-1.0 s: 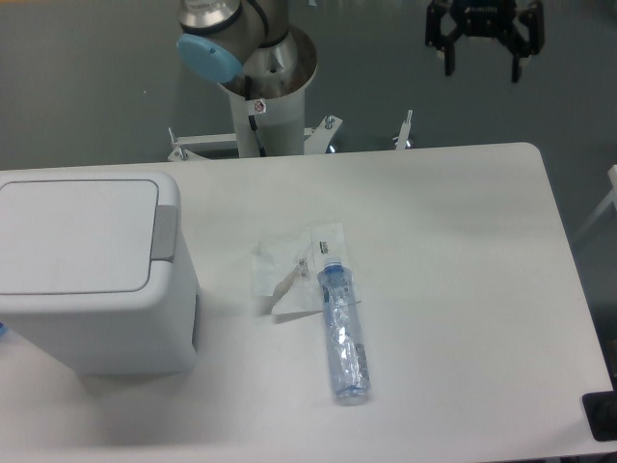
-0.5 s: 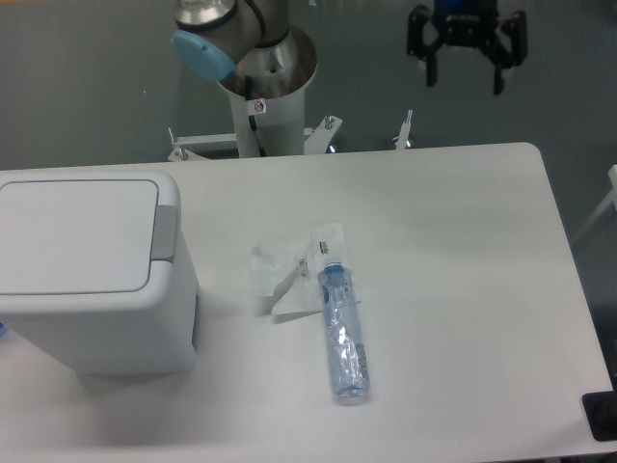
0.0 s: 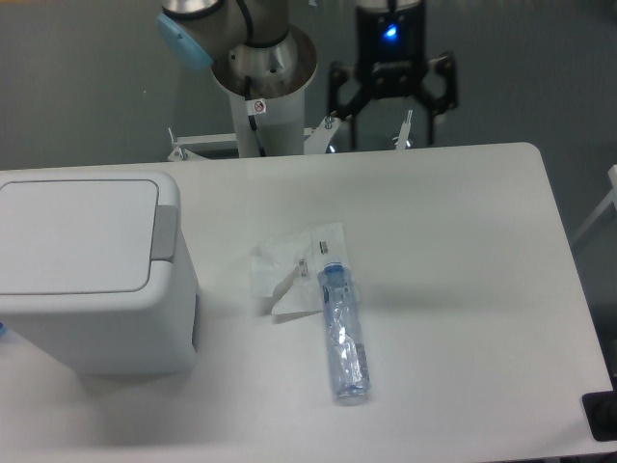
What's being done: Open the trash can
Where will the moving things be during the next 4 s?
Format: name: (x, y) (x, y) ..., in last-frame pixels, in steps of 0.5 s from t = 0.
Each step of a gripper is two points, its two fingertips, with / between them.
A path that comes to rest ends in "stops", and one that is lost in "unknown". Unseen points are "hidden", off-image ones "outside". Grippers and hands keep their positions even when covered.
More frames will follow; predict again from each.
white trash can lid: (75, 236) (75, 236) (75, 236) (75, 236) (75, 236) (75, 236) (75, 236) (69, 230) (19, 201)
gripper: (427, 142)/(357, 147) (312, 196)/(240, 194) (256, 229)/(184, 222) (240, 241)/(168, 233) (238, 244)/(167, 235) (239, 244)/(168, 237) (240, 246)/(168, 238) stops

